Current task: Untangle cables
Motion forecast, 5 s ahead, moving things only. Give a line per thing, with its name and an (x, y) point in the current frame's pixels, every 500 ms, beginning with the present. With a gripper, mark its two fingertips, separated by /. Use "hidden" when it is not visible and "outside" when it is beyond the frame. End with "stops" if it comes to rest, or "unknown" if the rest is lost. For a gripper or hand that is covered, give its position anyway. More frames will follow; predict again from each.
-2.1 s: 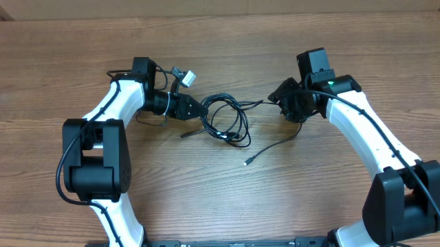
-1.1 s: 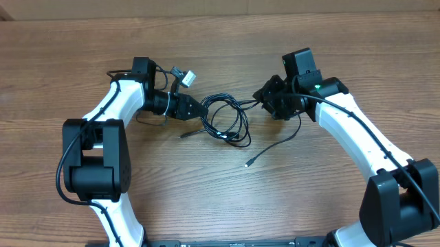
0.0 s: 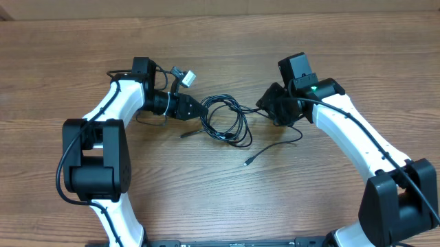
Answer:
robot's right gripper: (259, 105)/(269, 113) (254, 109)/(263, 118) (253, 106)/(260, 114) (254, 106)/(261, 114) (255, 105)/(255, 105) (263, 92)/(263, 92) (273, 90)/(280, 95) (265, 104)/(273, 114) (251, 105)/(258, 115) (244, 110)/(250, 118) (256, 108)/(256, 108)

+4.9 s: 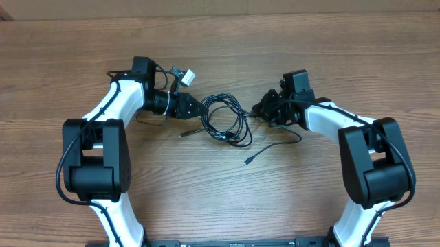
robot's right gripper: (254, 109)/(254, 109) (260, 94)/(260, 94) (267, 97)/(275, 104) (251, 109)/(258, 118) (251, 115)/(251, 115) (257, 104)/(257, 104) (245, 108)/(245, 108) (235, 105)/(235, 105) (230, 98)/(230, 98) (234, 100)/(234, 100) (229, 114)/(229, 114)

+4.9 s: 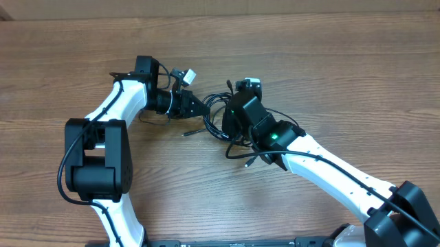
robot's right gripper: (230, 111)/(230, 111) (222, 127)/(222, 127) (219, 141)/(219, 141) (208, 141)/(213, 141) (211, 136)/(224, 137) (236, 126)/(244, 127) (267, 114)/(272, 116) (274, 86)/(278, 89) (261, 99)/(265, 102) (258, 102)/(259, 103) (260, 106)/(260, 106)

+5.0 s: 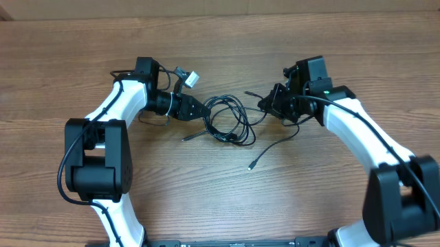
black cable with silver plug: (232, 119) (231, 120) (229, 120) (229, 120) (229, 120) (229, 120) (229, 120) (229, 120) (229, 126) stops
robot's left gripper: (210, 112)/(210, 112) (210, 112)/(210, 112) (210, 112)/(210, 112) (210, 112)/(210, 112) (210, 111)/(210, 111) (210, 111)/(210, 111) (210, 111)/(210, 111) (210, 111)/(210, 111) (206, 109)/(213, 111) (203, 105)/(210, 106) (207, 110)/(215, 111)
robot's right gripper: (260, 106)/(260, 106) (247, 124)/(247, 124) (233, 142)/(233, 142) (218, 150)/(219, 150) (220, 136)/(230, 137) (231, 119)/(232, 120) (229, 113)/(229, 113) (226, 108)/(226, 108) (228, 109)/(228, 109) (228, 109)/(228, 109) (228, 115)/(228, 115)

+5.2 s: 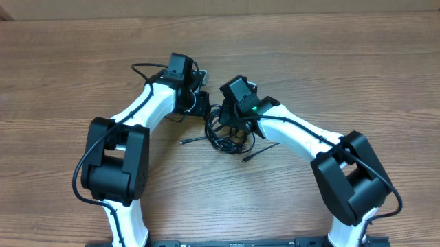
black cable with black plugs: (237, 131) (237, 131) (237, 130) (237, 130) (236, 131) (237, 130) (243, 126) stops
black cable with silver plug: (230, 127) (230, 126) (230, 125) (231, 125) (229, 125) (224, 123) (214, 119) (210, 127) (205, 134) stops
robot's left gripper: (202, 109)/(210, 109) (199, 111)/(206, 111) (200, 110)/(204, 110) (198, 113)/(204, 113) (195, 119)/(201, 119) (188, 123)/(193, 123) (149, 125)/(160, 123) (112, 137)/(125, 130) (138, 133)/(149, 127) (171, 122)/(183, 117) (203, 104)/(216, 104)
robot's right gripper: (229, 116)/(229, 116) (231, 115)/(231, 115) (237, 118)/(246, 120) (241, 133)/(256, 135) (241, 137)/(257, 137) (250, 130)/(264, 131) (261, 127)/(276, 129) (265, 126)/(280, 128) (259, 128)/(274, 129) (252, 129)/(269, 130) (256, 122)/(275, 124)

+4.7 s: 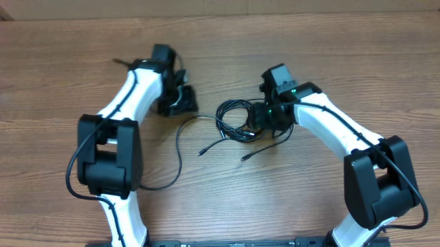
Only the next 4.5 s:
black cable with black plugs: (247, 126) (247, 126) (240, 129) (237, 129) (239, 131) (241, 132) (242, 133) (243, 134) (242, 135) (239, 134)
black cable with silver plug: (205, 137) (205, 137) (195, 141) (193, 142) (197, 143) (200, 143) (203, 143) (207, 144) (206, 143) (202, 143)
robot's left gripper: (183, 111)/(197, 109) (211, 111)/(224, 113) (207, 122)/(207, 122) (205, 118)/(205, 118) (213, 118)/(213, 118) (216, 118)/(217, 118) (222, 119)/(222, 119) (222, 119)/(222, 119) (216, 121)/(217, 121) (191, 118)/(199, 119)
robot's right gripper: (249, 123)/(266, 124) (257, 123)/(277, 125) (247, 125)/(266, 128) (232, 126)/(238, 127) (229, 125)/(234, 127) (233, 130)/(241, 133) (241, 132)/(243, 133) (262, 146)/(264, 146) (267, 129)/(269, 130) (271, 124)/(273, 124)

